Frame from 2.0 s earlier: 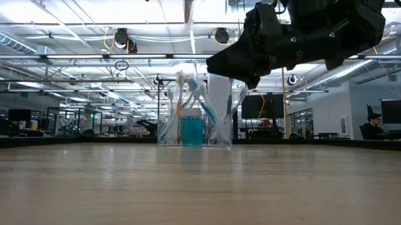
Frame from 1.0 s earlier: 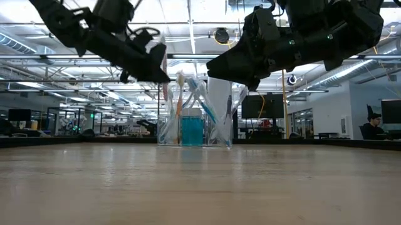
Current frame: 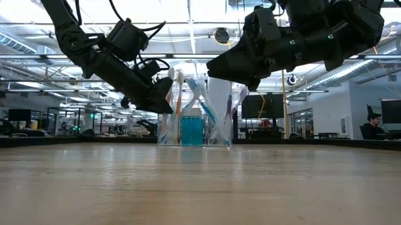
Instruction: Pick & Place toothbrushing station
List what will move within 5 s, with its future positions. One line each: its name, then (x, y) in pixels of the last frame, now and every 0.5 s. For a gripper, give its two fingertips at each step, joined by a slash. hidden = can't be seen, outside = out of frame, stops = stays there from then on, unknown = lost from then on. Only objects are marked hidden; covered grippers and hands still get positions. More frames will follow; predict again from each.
robot's left gripper: (168, 113)/(173, 112) (169, 91)/(176, 88) (171, 92)/(178, 89) (176, 93)/(177, 93) (170, 102)/(170, 102) (163, 100)/(170, 97) (160, 82)/(166, 77) stops
robot's right gripper: (208, 68)/(209, 74) (209, 69)/(210, 76) (209, 71)/(210, 77) (209, 74)/(211, 80) (210, 75)/(211, 81) (211, 72)/(212, 78) (256, 49)/(254, 58) (387, 64)/(387, 85) outside outside outside

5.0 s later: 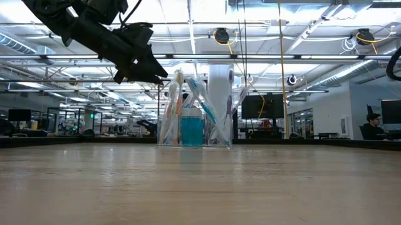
wrapped grey and white toothbrush: hidden hidden hidden (381, 142) (306, 110) (225, 69) (223, 81) (224, 89) (225, 96) (226, 105) (227, 106)
robot's right gripper: outside outside outside outside (276, 90)/(276, 90) (225, 23)/(225, 23) (221, 74)/(221, 74) (222, 58)/(222, 58) (225, 70)/(225, 70) (233, 98)/(233, 98) (237, 88)/(238, 88)

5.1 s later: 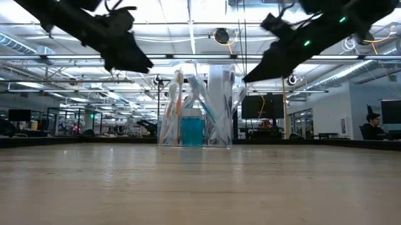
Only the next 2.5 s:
robot's left gripper: (152, 72)/(156, 66) (126, 36)/(126, 30) (115, 32)/(112, 27) (106, 36)/(98, 30) (106, 42)/(98, 34) (106, 42)/(98, 34)
robot's right gripper: (244, 81)/(245, 80) (293, 48)/(293, 49) (323, 41)/(323, 41) (331, 47)/(331, 47) (331, 52)/(331, 52) (331, 52)/(331, 52)

